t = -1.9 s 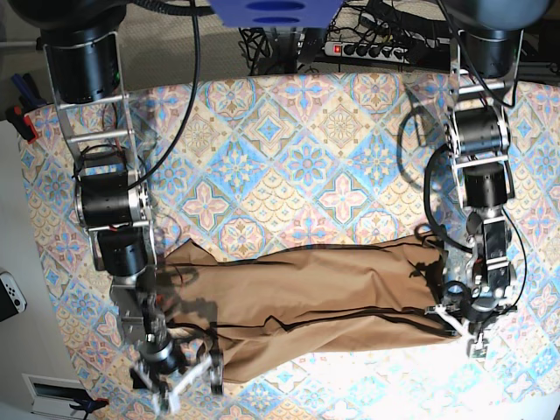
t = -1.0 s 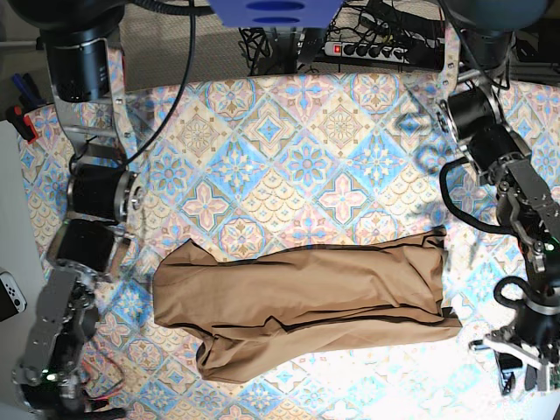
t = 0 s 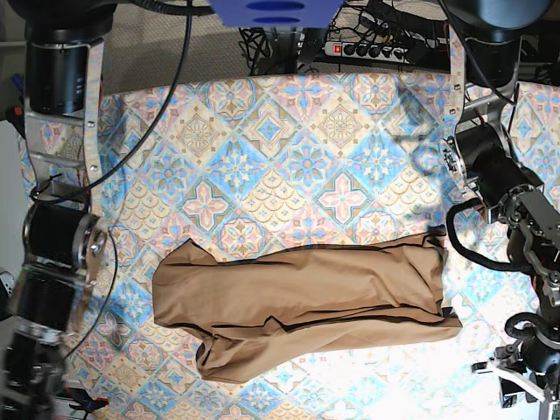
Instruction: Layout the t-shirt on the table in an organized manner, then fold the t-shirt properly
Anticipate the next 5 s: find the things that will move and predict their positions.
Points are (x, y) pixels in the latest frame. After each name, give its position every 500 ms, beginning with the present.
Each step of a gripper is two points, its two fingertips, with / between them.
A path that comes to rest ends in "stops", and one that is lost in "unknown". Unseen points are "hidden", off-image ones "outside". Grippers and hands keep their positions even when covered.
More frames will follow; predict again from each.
robot's left gripper: (523, 407)/(503, 411) (520, 401)/(500, 405) (517, 396)/(497, 399) (515, 388)/(495, 391) (510, 378)/(490, 381) (474, 305)/(455, 301) (476, 287)/(458, 283) (485, 278)/(467, 272) (491, 274)/(473, 268) (472, 253)/(453, 246) (444, 260)/(422, 255)
robot's right gripper: outside outside outside outside outside (127, 351)/(95, 352) (140, 281)/(122, 266) (176, 248)/(161, 233) (196, 254)/(184, 238) (207, 254)/(192, 241) (208, 253)/(193, 240)

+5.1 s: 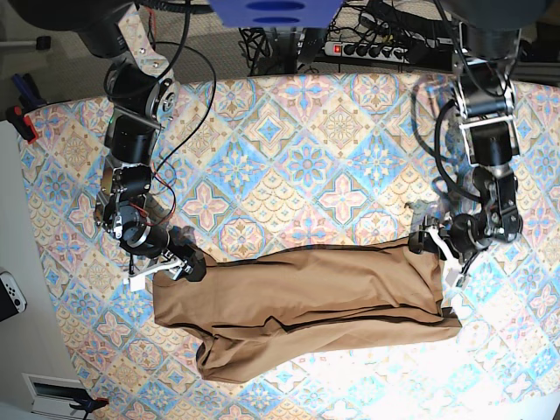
brown t-shirt: (304, 302) (303, 301) (308, 303) (313, 318) (311, 348) (325, 388) (334, 397) (322, 389) (329, 387) (307, 378) (284, 369)
robot's left gripper: (438, 259)/(416, 254) (421, 259)/(418, 259) (436, 255)/(434, 255) (476, 311)/(474, 311) (487, 351)/(485, 351) outside outside outside outside outside outside
robot's right gripper: (208, 253)/(193, 240) (203, 238)/(201, 237) (184, 257)/(184, 257) (174, 293)/(174, 292) (138, 404)/(137, 403) outside outside outside outside outside (124, 413)/(123, 413)

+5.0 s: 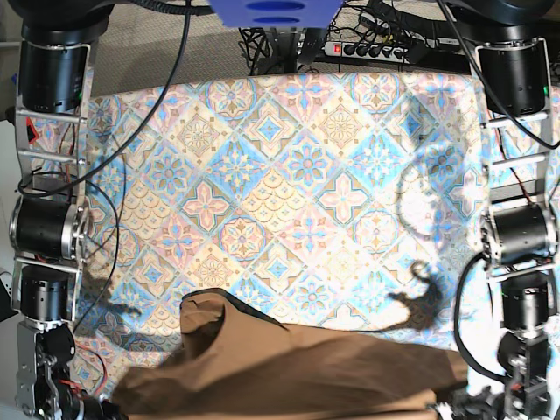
brown t-shirt: (284, 369) (295, 378) (298, 388) (286, 360) (290, 298) (293, 245) (295, 226) (296, 216) stops
robot's left gripper: outside (447, 418)/(445, 418) outside (445, 357)/(443, 356) (424, 252)/(422, 250) (431, 200)/(429, 198) (440, 173)/(438, 171) (445, 166)/(443, 165) (446, 166)/(444, 165) (455, 174)/(438, 158) (478, 195)/(458, 181)
robot's right gripper: (124, 413)/(123, 413) (121, 405)/(121, 405) outside (126, 380)/(125, 380) (170, 225)/(169, 225) (162, 196)/(161, 196) (161, 146)/(160, 146) (176, 120)/(175, 119) (183, 118)/(182, 118) (185, 120)/(180, 117) (185, 116)/(179, 113)

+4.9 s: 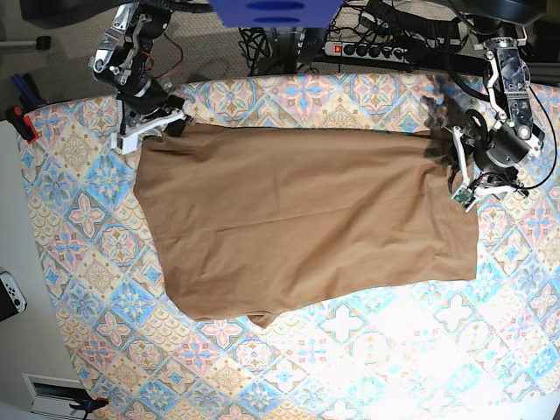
brown t-shirt: (296, 213) (296, 213) (313, 205) (326, 199) stops
robot's left gripper: (470, 192)/(451, 177) (454, 193)/(435, 180) (484, 162)/(465, 154) (488, 180)/(467, 174) (485, 187)/(464, 181) (486, 193)/(464, 187) stops
robot's right gripper: (183, 121)/(177, 117) (186, 116)/(180, 113) (188, 117)/(182, 114) (158, 129)/(153, 125) (159, 172)/(152, 170) (169, 186)/(162, 184) (197, 184)/(190, 183) (204, 178)/(203, 178) (173, 177)/(173, 177) (160, 183)/(157, 182) (180, 193)/(165, 190)

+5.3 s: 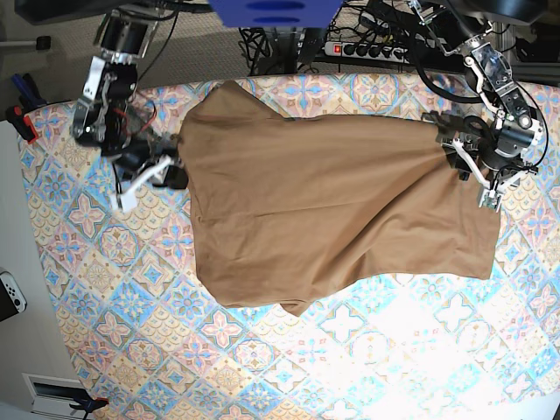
brown t-shirt: (326, 199) (326, 199) (326, 199) (310, 209) (312, 208) (316, 205) (326, 199) (289, 222) (282, 229) stops
robot's left gripper: (486, 192)/(464, 186) (486, 192)/(464, 186) (486, 192)/(465, 186) (464, 175)/(444, 168) (433, 169)/(413, 161) (472, 156)/(452, 151) (497, 144)/(477, 141) (444, 210)/(423, 204) (459, 238)/(437, 232) (466, 207)/(439, 200) (487, 150)/(457, 147)
robot's right gripper: (185, 176)/(170, 173) (211, 164)/(197, 163) (197, 161)/(196, 161) (173, 183)/(173, 183) (173, 182)/(172, 182) (173, 183)/(172, 182) (161, 186)/(160, 186) (144, 204)/(143, 204) (136, 217)/(136, 217) (139, 208)/(138, 208) (147, 204)/(132, 197)

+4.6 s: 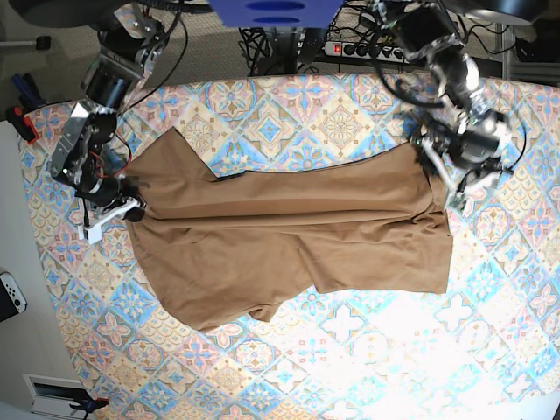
brown t-shirt: (285, 228) (285, 228) (285, 228) (285, 228) (282, 228) (284, 223) (285, 220) (285, 220) (285, 220) (294, 216) (303, 212)
robot's left gripper: (468, 189)/(437, 180) (487, 150)/(456, 147) (460, 158)/(430, 156) (446, 155)/(428, 154) (437, 155)/(435, 155) (439, 153)/(437, 153) (452, 151)/(451, 151) (452, 151)/(450, 151) (453, 150)/(452, 149) (487, 143)/(485, 143) (501, 150)/(499, 150)
robot's right gripper: (143, 203)/(137, 200) (147, 204)/(132, 197) (154, 204)/(138, 199) (155, 204)/(138, 199) (147, 196)/(127, 193) (132, 164)/(116, 159) (148, 151)/(137, 143) (170, 131)/(160, 123) (195, 125)/(193, 124) (191, 136)/(190, 136) (195, 130)/(194, 130)

